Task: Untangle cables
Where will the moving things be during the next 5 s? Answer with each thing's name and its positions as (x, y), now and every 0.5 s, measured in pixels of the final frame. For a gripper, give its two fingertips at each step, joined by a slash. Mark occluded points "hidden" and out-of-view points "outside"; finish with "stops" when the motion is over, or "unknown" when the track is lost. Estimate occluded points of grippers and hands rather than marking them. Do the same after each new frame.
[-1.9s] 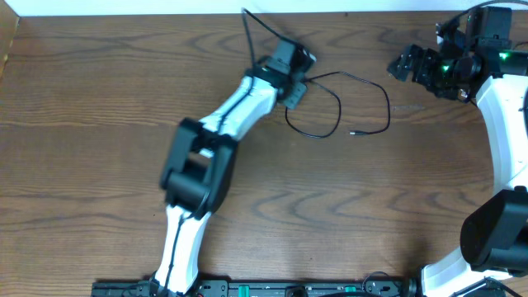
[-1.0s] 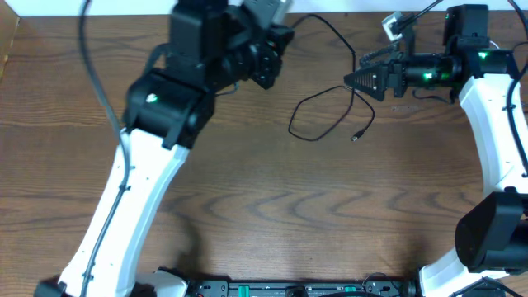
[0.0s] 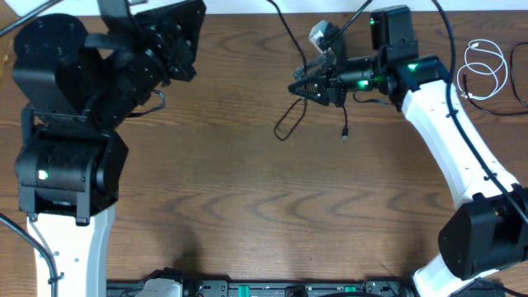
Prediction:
black USB cable: (308, 88) (330, 95) (426, 90) (492, 113) (498, 140) (499, 146) (499, 146) hidden (499, 146) stops
robot's left gripper: (196, 6)/(197, 6) (172, 35)/(194, 24) (183, 54)/(208, 42) (182, 54)/(208, 43) (182, 52)/(209, 44) (179, 58)/(217, 59) (176, 72)/(219, 72) stops
robot's right gripper: (290, 88)/(294, 78) (313, 60)/(313, 60) (504, 1)/(504, 1) outside outside (414, 95)/(451, 105) (381, 115)/(426, 118) (385, 147)/(432, 147) (409, 164)/(464, 161) (405, 135)/(461, 125) (397, 157)/(450, 150)

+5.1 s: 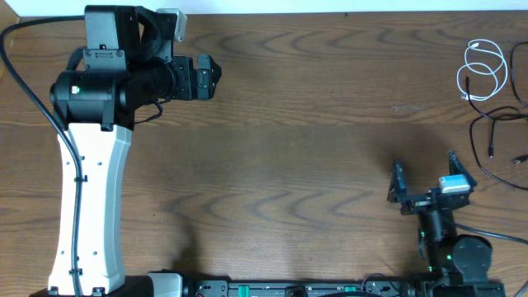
robot's left gripper: (175, 72)/(218, 73) (175, 72)/(218, 73) (175, 72)/(218, 73) (175, 72)/(218, 73) (175, 90)/(220, 93) (169, 104)/(216, 116) (166, 138)/(213, 147) (168, 159)/(212, 165) (174, 166)/(216, 173) stops
robot's right gripper: (394, 160)/(445, 154) (385, 169)/(432, 163) stops

